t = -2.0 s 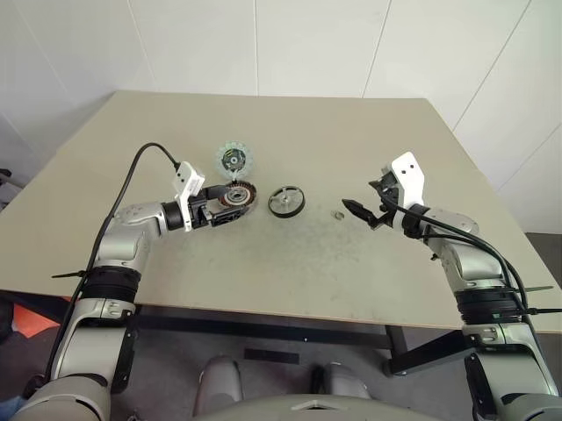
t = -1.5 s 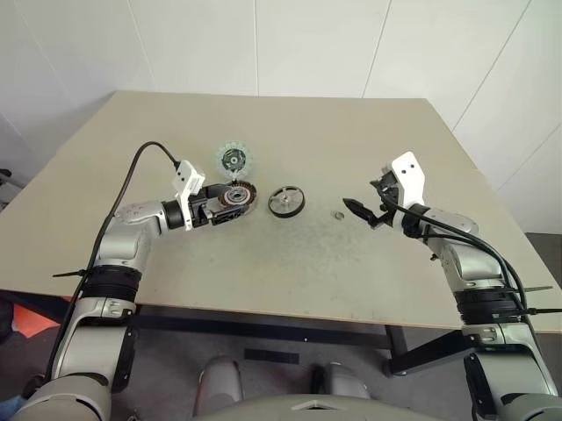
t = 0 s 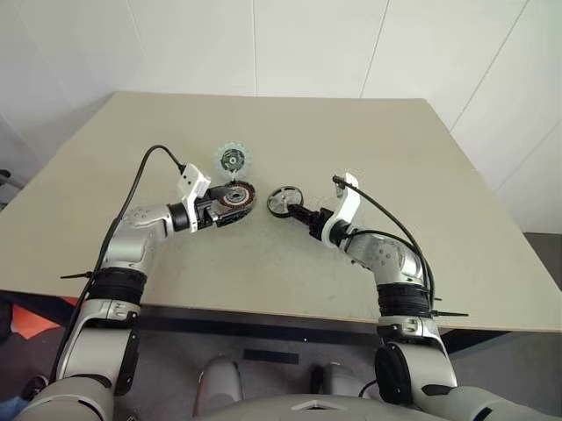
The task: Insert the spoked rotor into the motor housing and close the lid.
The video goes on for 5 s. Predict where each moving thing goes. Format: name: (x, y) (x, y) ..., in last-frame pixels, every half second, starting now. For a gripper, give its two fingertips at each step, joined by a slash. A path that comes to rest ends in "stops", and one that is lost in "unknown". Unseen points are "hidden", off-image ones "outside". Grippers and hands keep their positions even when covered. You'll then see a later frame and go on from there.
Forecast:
spoked rotor: (285, 202) (281, 200) (328, 169) (352, 182) (360, 187) (360, 187) (362, 188) (362, 188) (362, 188) (364, 188) hidden
left gripper: (251, 209)/(234, 189) (249, 210)/(230, 189) (250, 210)/(231, 189) (252, 210)/(235, 191) (253, 210)/(235, 191) (252, 210)/(234, 191) (238, 208)/(218, 189) (213, 199)/(190, 182) (224, 168)/(205, 136) (234, 179)/(227, 153) (238, 190)/(241, 168)
right gripper: (288, 206)/(289, 210) (290, 208)/(292, 211) (336, 179)/(338, 183) (357, 191)/(358, 195) (356, 193)/(358, 199) (371, 169)/(378, 186) (282, 176)/(304, 159) (264, 192)/(283, 171) (282, 186)/(302, 166) (289, 180)/(311, 160) (295, 173)/(318, 155)

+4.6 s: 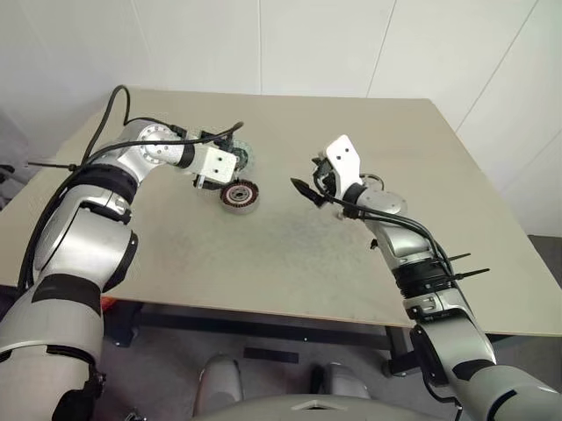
motor housing with copper coils: (240, 196) (242, 196) (245, 196) (246, 195) (245, 195) (245, 195) (258, 197) (281, 201) (304, 209) (304, 216) (306, 218)
round lid with circuit board: (236, 159) (239, 158) (241, 158) (241, 158) (241, 158) (241, 158) (256, 161) (285, 165) (314, 169) (316, 177) (319, 177)
small metal ring: (341, 216) (342, 216) (344, 217) (344, 217) (344, 217) (344, 217) (348, 217) stops
left gripper: (237, 181)/(232, 155) (238, 193)/(244, 171) (239, 204)/(256, 186) (241, 206)/(257, 188) (241, 207)/(258, 190) (243, 207)/(259, 192) (258, 210)/(273, 195) (281, 214)/(296, 201) (304, 221)/(319, 207) (301, 229)/(320, 214) (274, 221)/(293, 194)
right gripper: (291, 178)/(313, 159) (296, 172)/(319, 154) (302, 167)/(326, 149) (306, 163)/(330, 147) (310, 160)/(336, 145) (316, 155)/(341, 142) (320, 150)/(345, 139) (325, 146)/(349, 135) (338, 141)/(362, 131) (343, 134)/(368, 125) (356, 136)/(381, 127)

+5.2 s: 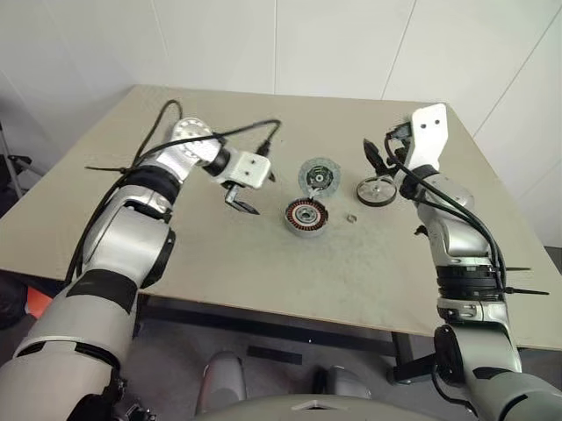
spoked rotor: (376, 191) (373, 191) (368, 189) (365, 189) stops
motor housing with copper coils: (306, 218) (305, 218) (300, 218) (298, 218) stops
round lid with circuit board: (320, 177) (317, 177) (312, 177) (309, 177) (309, 177) (309, 177) (308, 176) (307, 176) (306, 176) (301, 178) (297, 178)
small metal ring: (351, 218) hidden (342, 217) (342, 217) (342, 217) (340, 209) (328, 206) (310, 209) (292, 213) stops
left gripper: (259, 214)/(275, 182) (265, 210)/(259, 187) (272, 207)/(256, 189) (273, 206)/(257, 188) (271, 204)/(254, 185) (270, 201)/(253, 183) (267, 199)/(250, 181) (263, 198)/(246, 179) (259, 196)/(241, 178) stops
right gripper: (364, 139)/(390, 129) (346, 186)/(372, 173) (339, 211)/(361, 197) (336, 215)/(356, 203) (337, 215)/(349, 209) (337, 208)/(344, 205) (326, 205)/(332, 202) (308, 209)/(314, 206) (290, 213)/(296, 210) (290, 211)/(296, 207) (295, 205)/(300, 202)

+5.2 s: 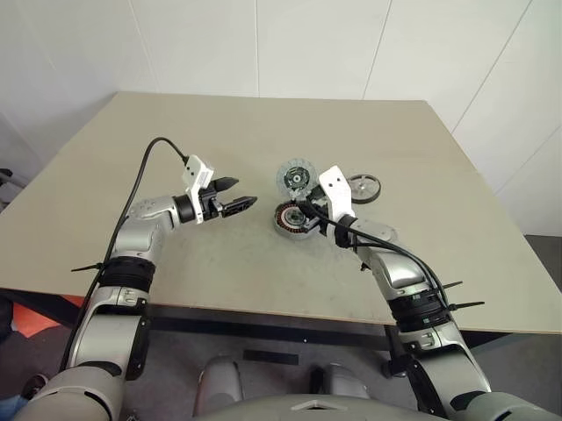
right gripper: (296, 204)/(301, 202) (297, 211)/(301, 208) (290, 213)/(295, 210) (291, 214)/(295, 211) (293, 215)/(298, 212) (293, 215)/(298, 212) (293, 214)/(298, 212) (290, 213)/(295, 210) (295, 213)/(299, 210) stops

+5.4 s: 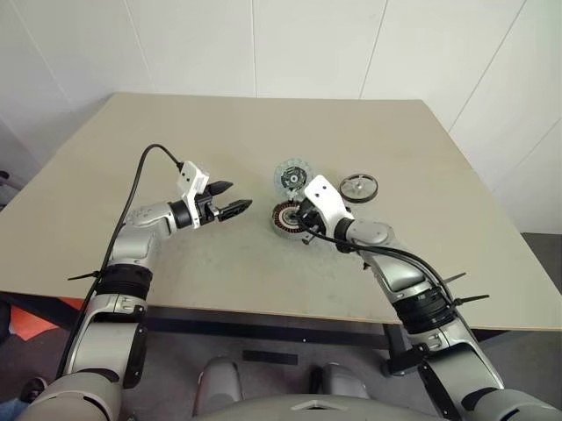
right gripper: (296, 215)/(299, 212) (291, 215)/(295, 211) (292, 208)/(296, 205) (292, 207)/(297, 205) (294, 195)/(298, 192) (300, 200)/(304, 197) (296, 204)/(300, 202) (302, 202)/(306, 200) (297, 209)/(301, 206) (309, 195)/(313, 192) (419, 164)/(419, 170)

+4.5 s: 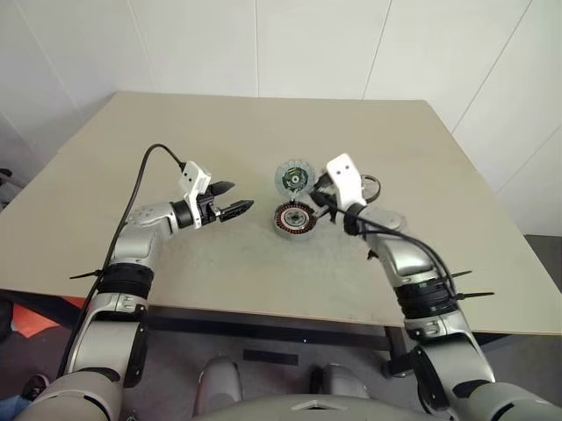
spoked rotor: (361, 189) (358, 188) (362, 189) (365, 190) (365, 190) (362, 189) (361, 188) (361, 185) (349, 175) (319, 189) (295, 212)
right gripper: (309, 195)/(313, 192) (419, 164)/(419, 170) (376, 175)/(379, 183) (367, 185)/(370, 191) (371, 180)/(373, 186) (363, 183)/(365, 190) (359, 187)/(361, 193) (363, 188)/(365, 193) (355, 181)/(357, 186) (328, 195)/(329, 201) (305, 217)/(306, 223)

